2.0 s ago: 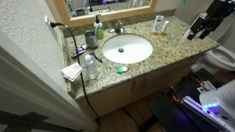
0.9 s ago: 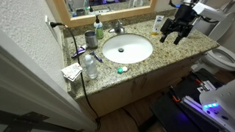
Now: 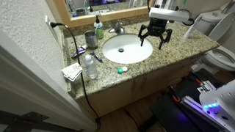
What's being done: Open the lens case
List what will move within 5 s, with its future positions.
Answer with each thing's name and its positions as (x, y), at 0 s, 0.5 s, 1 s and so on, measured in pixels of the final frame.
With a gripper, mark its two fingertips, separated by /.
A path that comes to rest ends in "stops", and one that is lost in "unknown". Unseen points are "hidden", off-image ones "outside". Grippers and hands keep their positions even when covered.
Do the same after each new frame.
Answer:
gripper: (158, 48)/(142, 46) (153, 54)/(138, 51) (143, 62)/(130, 58) (135, 68)/(124, 62) (135, 68)/(124, 62) (133, 71)/(122, 65) (132, 71)/(121, 65) (131, 71)/(122, 66) (128, 71)/(124, 68) (129, 70)/(124, 67) (131, 71)/(120, 65)

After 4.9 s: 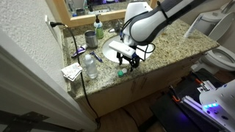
gripper: (131, 70)/(121, 65) (131, 72)/(120, 65) (129, 72)/(122, 68) (126, 69)/(125, 69) (125, 66)/(125, 66) (127, 66)/(120, 63) (145, 75)/(128, 74) (152, 78)/(137, 79) (147, 78)/(132, 78) (144, 77)/(129, 77) (138, 74)/(124, 73)

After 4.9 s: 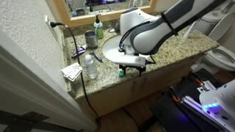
gripper: (139, 75)/(126, 73) (136, 74)/(123, 72) (140, 72)/(125, 71) (141, 67)/(126, 65) (132, 61)/(118, 57) (130, 62)/(116, 57) (127, 67)/(114, 63) (127, 68)/(114, 65) (126, 69)/(115, 66) (123, 69)/(118, 68) (122, 69)/(118, 67)

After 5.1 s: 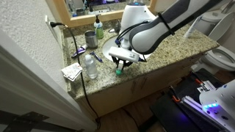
gripper: (122, 68)/(118, 67) (123, 67)/(119, 66) (125, 69)/(119, 67) (128, 70)/(116, 66) (129, 70)/(117, 66) (130, 68)/(119, 64) (127, 68)/(122, 66) (130, 69)/(120, 65) (132, 69)/(119, 65) (129, 69)/(122, 67) (125, 67)/(124, 67)

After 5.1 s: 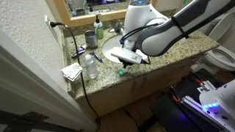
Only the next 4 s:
green and white lens case: (123, 72) (123, 72) (123, 72) (123, 72) (123, 72) (123, 71) (122, 70) (121, 70) (113, 70)
gripper: (125, 67)/(124, 67) (124, 66)/(124, 66) (124, 66)/(122, 65) (130, 70)/(120, 66) (134, 72)/(122, 68) (131, 71)/(125, 69) (129, 69)/(127, 68) (129, 67)/(128, 66) (131, 67)/(131, 67)

